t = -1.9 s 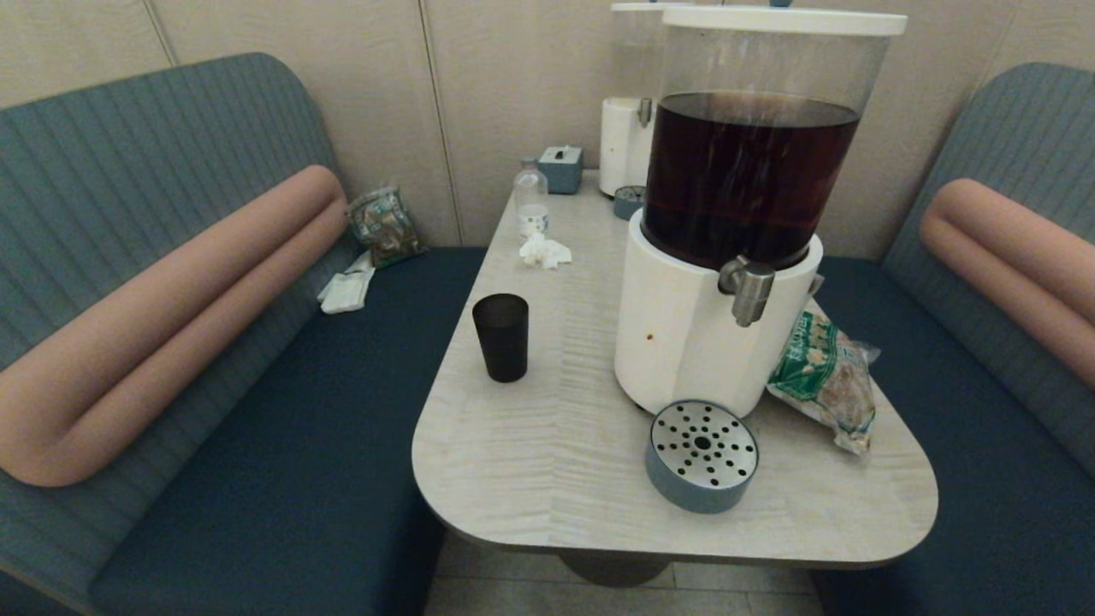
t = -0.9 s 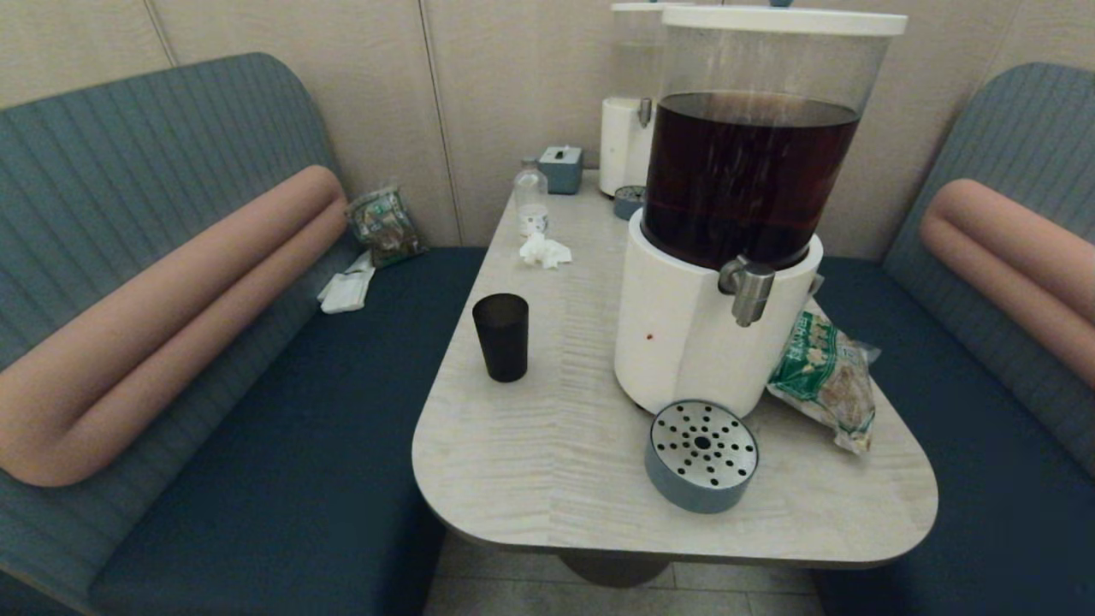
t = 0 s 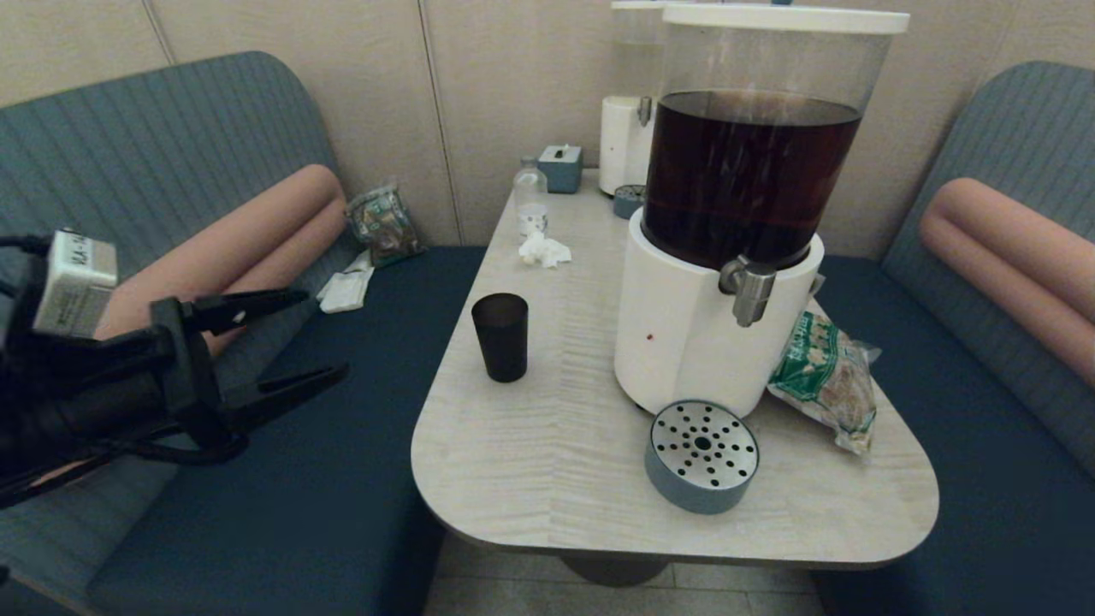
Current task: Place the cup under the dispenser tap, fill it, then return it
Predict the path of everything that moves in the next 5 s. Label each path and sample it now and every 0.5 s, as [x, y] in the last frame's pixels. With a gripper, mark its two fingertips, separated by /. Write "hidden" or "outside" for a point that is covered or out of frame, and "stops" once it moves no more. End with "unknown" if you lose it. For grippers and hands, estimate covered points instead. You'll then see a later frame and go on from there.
robot's left gripper: [298, 288]/[337, 358] [347, 352]/[363, 407] [403, 344]/[419, 392] [437, 337]/[458, 380] [468, 332]/[493, 373] [486, 319]/[515, 358] [494, 311]/[527, 348] [498, 309]/[532, 342] [507, 316]/[528, 335] [505, 322]/[526, 341] [513, 312]/[537, 337]

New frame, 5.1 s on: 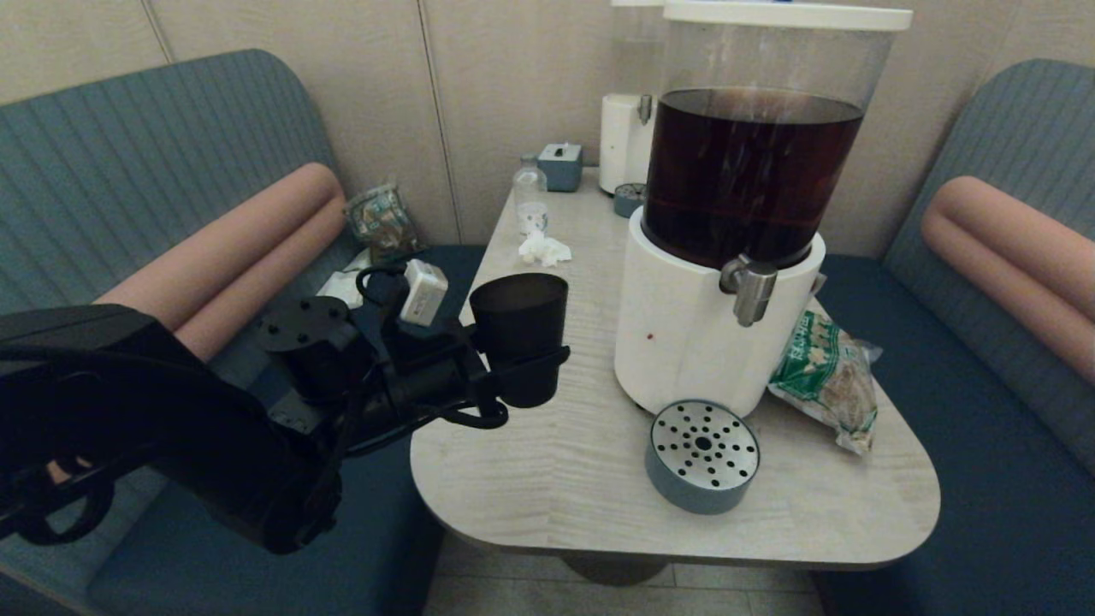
black plastic cup: [522, 337] [560, 354] [606, 365] [650, 371] [684, 382] [697, 392] [699, 395] [702, 394] [703, 395] [705, 397] [711, 399]
robot's left gripper: [534, 315]/[559, 343] [581, 329]/[610, 365] [613, 343]/[642, 378] [667, 343]/[697, 377] [694, 360]/[723, 392] [705, 368]/[733, 402] [706, 369]/[734, 402] [709, 370]/[737, 403] [711, 375]/[738, 408] [713, 377]/[742, 410] [712, 377]/[746, 416]

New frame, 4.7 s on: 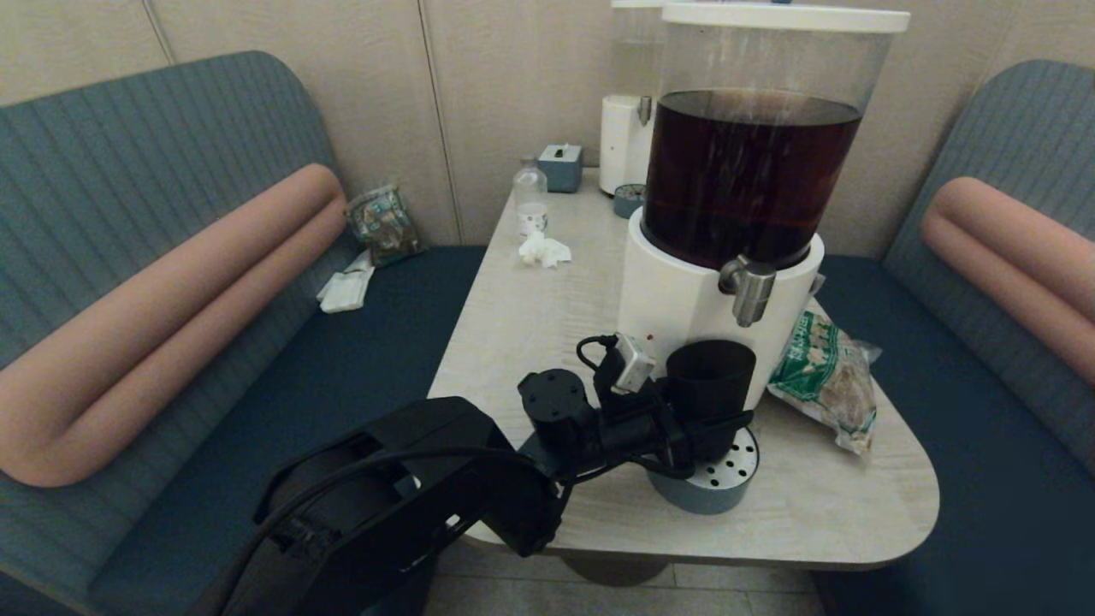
robot's left gripper: [714, 378]/[743, 411] [709, 374]/[748, 420] [701, 381]/[746, 434] [693, 387]/[741, 444] [686, 392]/[736, 450] [672, 393]/[721, 451] [649, 394]/[697, 451] [619, 407]/[667, 468] [480, 363]/[502, 396] [105, 257]/[105, 258] outside

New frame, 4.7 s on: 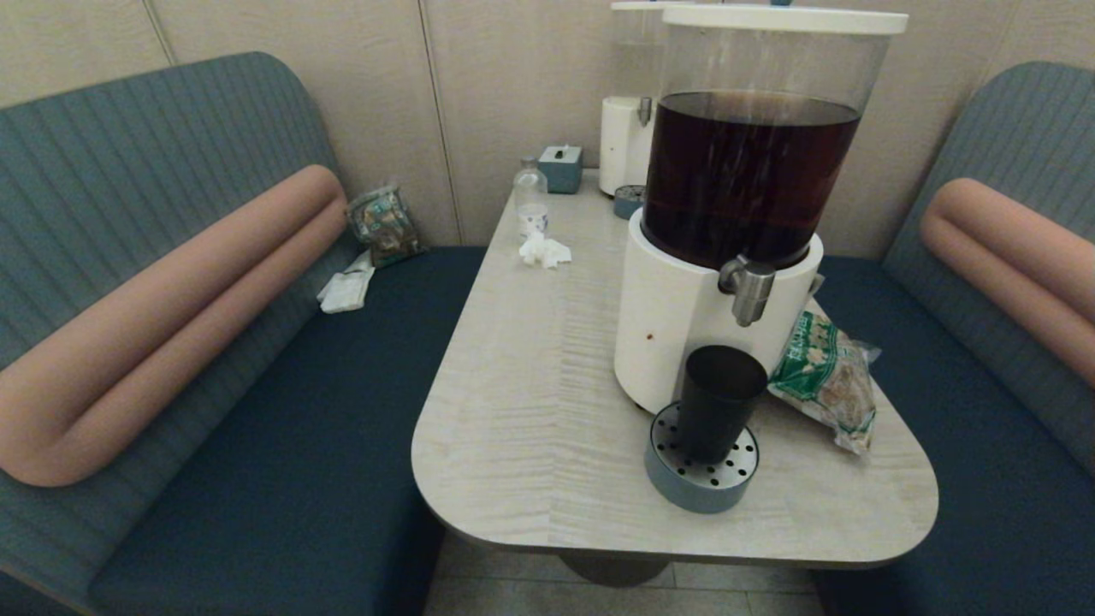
robot's right gripper: outside outside outside outside outside outside outside outside [1074, 244]/[1075, 244] [887, 237]/[888, 239] [875, 240]/[876, 242]

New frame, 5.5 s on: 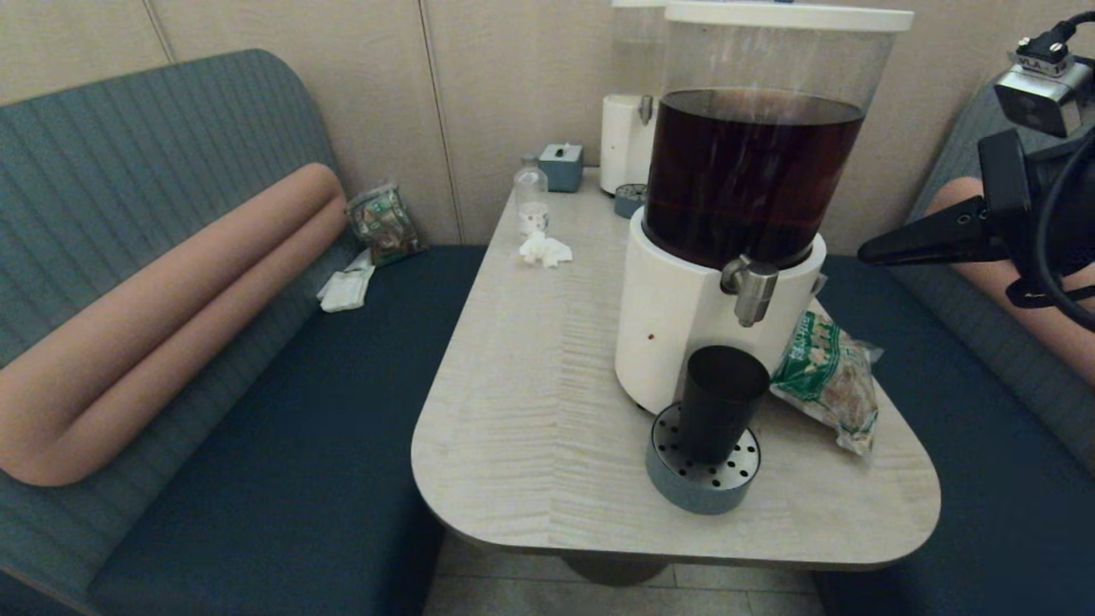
robot's right gripper: [870, 250]/[871, 251] [855, 238]/[856, 240] [829, 261]/[830, 262] [796, 274]/[797, 275] [775, 269]/[776, 270] [762, 261]/[764, 262] [747, 258]/[749, 258] [740, 256]/[741, 257] [729, 256]/[730, 257] [725, 260]/[726, 261] [722, 265]/[724, 265]

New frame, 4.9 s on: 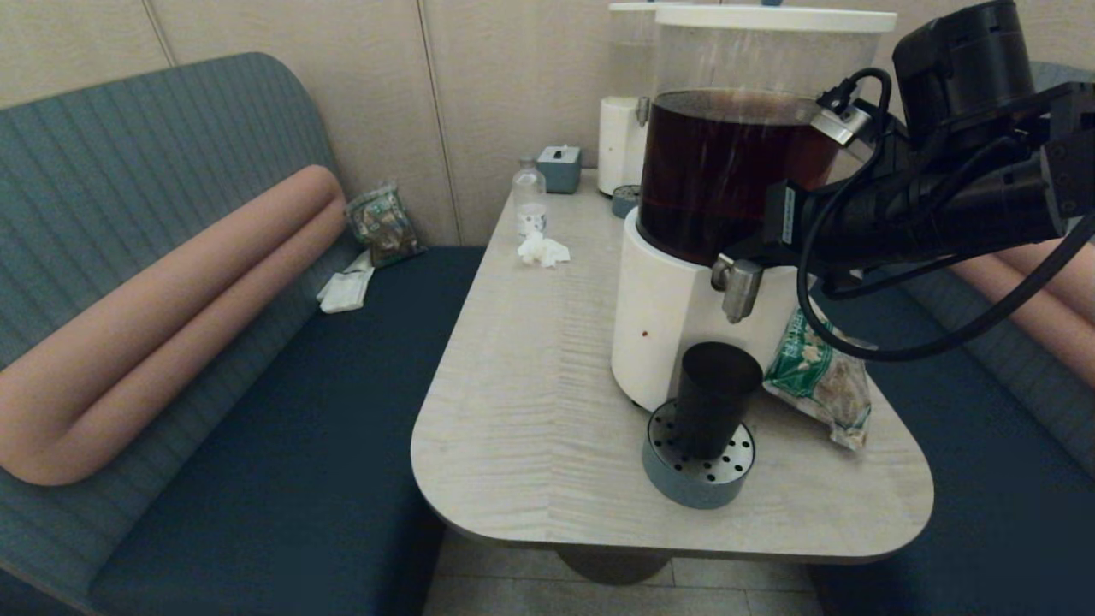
robot's right gripper: [722, 264]/[724, 265] [711, 257]/[713, 258] [714, 265]/[715, 265] [732, 268]/[733, 269] [765, 267]/[766, 267] [781, 263]/[783, 263] [809, 270]/[810, 271] [928, 254]/[929, 255] outside outside outside

